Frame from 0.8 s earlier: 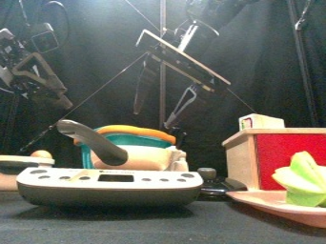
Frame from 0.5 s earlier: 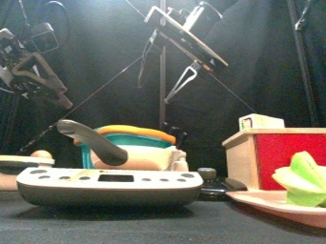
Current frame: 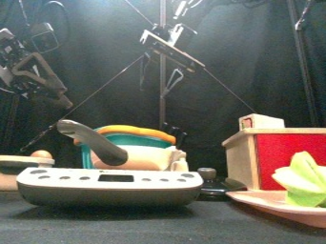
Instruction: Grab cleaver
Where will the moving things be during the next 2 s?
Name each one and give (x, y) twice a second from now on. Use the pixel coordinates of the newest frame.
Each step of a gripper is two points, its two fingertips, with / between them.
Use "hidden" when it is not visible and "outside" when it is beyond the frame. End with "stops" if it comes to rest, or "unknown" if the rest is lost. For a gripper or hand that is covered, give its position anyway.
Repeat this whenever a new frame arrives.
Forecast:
right gripper: (142, 90)/(162, 98) (152, 114)/(169, 119) (154, 127)/(170, 129) (159, 130)/(167, 131) (161, 130)/(166, 131)

